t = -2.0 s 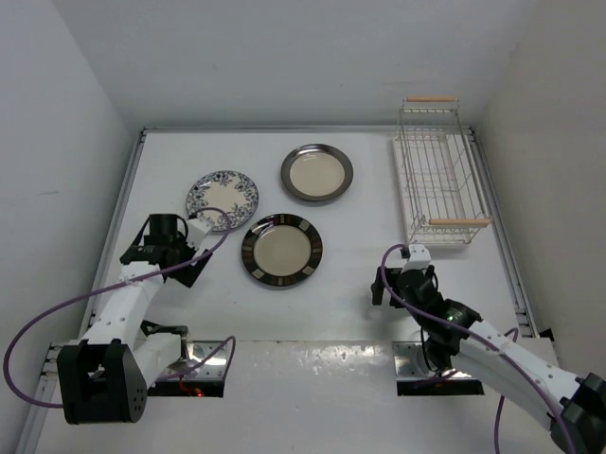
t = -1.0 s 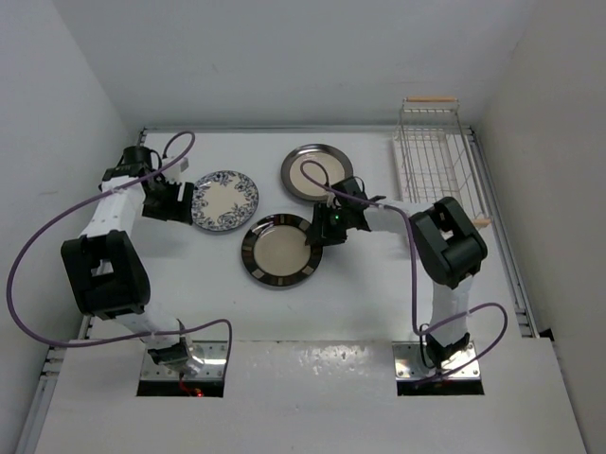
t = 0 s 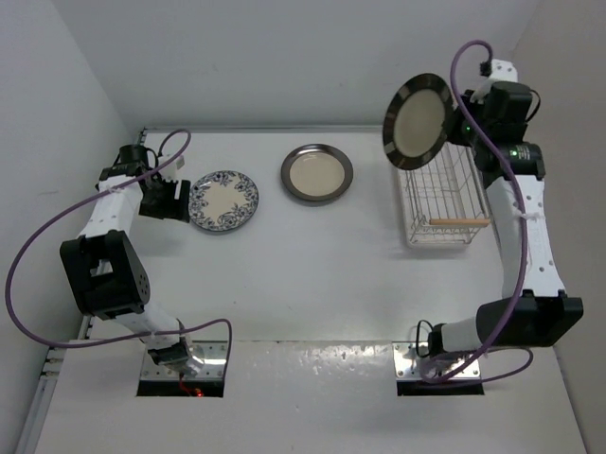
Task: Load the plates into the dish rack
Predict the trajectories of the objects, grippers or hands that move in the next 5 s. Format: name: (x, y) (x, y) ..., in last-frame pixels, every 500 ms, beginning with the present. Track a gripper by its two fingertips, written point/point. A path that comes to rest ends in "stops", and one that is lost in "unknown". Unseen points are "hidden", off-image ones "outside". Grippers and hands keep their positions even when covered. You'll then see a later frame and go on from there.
plate with dark striped rim: (418, 121) (467, 169) (465, 180) (467, 183) (468, 185) (469, 185) (469, 185) (469, 179) (465, 185) (470, 188) (472, 189)
robot's right gripper: (446, 122)/(446, 122) (488, 149)/(489, 149) (486, 153)/(486, 153) (485, 162)/(485, 162) (482, 165)/(484, 164) (480, 172)/(491, 171) (489, 173)/(489, 173) (490, 166)/(490, 166) (485, 175)/(485, 175) (468, 172)/(498, 170) (389, 115)/(404, 114)

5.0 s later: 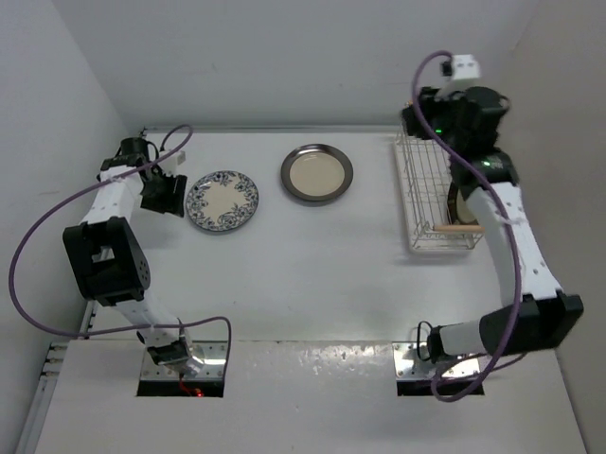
cream plate with grey rim: (316, 173) (316, 173) (310, 170) (309, 159) (353, 143) (445, 140) (458, 180) (459, 183) (452, 185) stops
robot's right gripper: (405, 111)/(418, 110) (327, 182)/(347, 188) (336, 177)/(346, 184) (332, 170)/(332, 171) (370, 117)/(371, 117) (477, 122)/(478, 122) (481, 159)/(481, 159) (482, 161)/(482, 161) (471, 163)/(471, 163) (468, 163)/(468, 163) (475, 162)/(475, 162)

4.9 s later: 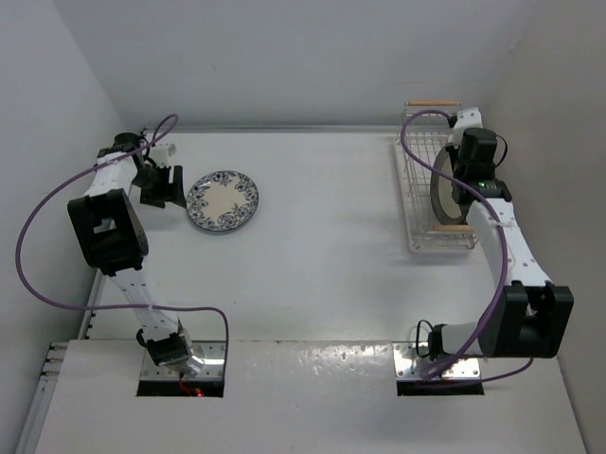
blue floral plate: (223, 201) (223, 201) (223, 201) (223, 201) (223, 201) (223, 201) (223, 201) (223, 201) (244, 207) (253, 222) (259, 228)
robot's left gripper: (165, 206)/(185, 205) (165, 206)/(185, 205) (162, 206)/(182, 206) (163, 206)/(182, 206) (163, 206)/(182, 206) (161, 206)/(181, 206) (158, 207)/(180, 206) (169, 204)/(188, 202) (211, 211)/(212, 211) (229, 207)/(229, 207) (236, 204)/(236, 204)
robot's right gripper: (474, 163)/(475, 163) (473, 159)/(474, 159) (464, 161)/(465, 160) (468, 164)/(469, 164) (459, 164)/(460, 164) (462, 168)/(473, 167) (427, 104)/(447, 103) (296, 182)/(309, 180) (310, 197)/(323, 196) (302, 215)/(320, 213) (286, 220)/(294, 218)

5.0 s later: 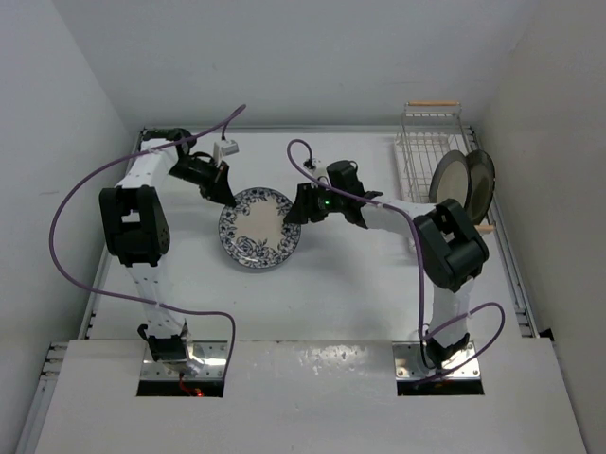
blue floral plate: (259, 228) (270, 217) (315, 176) (424, 137) (428, 167) (431, 189) stops
robot's left gripper: (237, 204)/(237, 204) (241, 197)/(241, 197) (209, 165)/(221, 169) (191, 173)/(204, 175) (192, 179)/(205, 180) (192, 180)/(205, 181) (191, 180)/(205, 181) (191, 181)/(205, 182) (189, 182)/(203, 183) (185, 196)/(200, 198) (182, 214)/(198, 216)
robot's right gripper: (286, 219)/(293, 218) (282, 211)/(283, 211) (330, 170)/(332, 170) (444, 134)/(447, 134) (472, 148)/(475, 148) (447, 183)/(450, 183) (443, 183)/(445, 183) (438, 185)/(452, 184) (430, 147)/(472, 143) (372, 227)/(397, 213) (357, 296)/(380, 288)

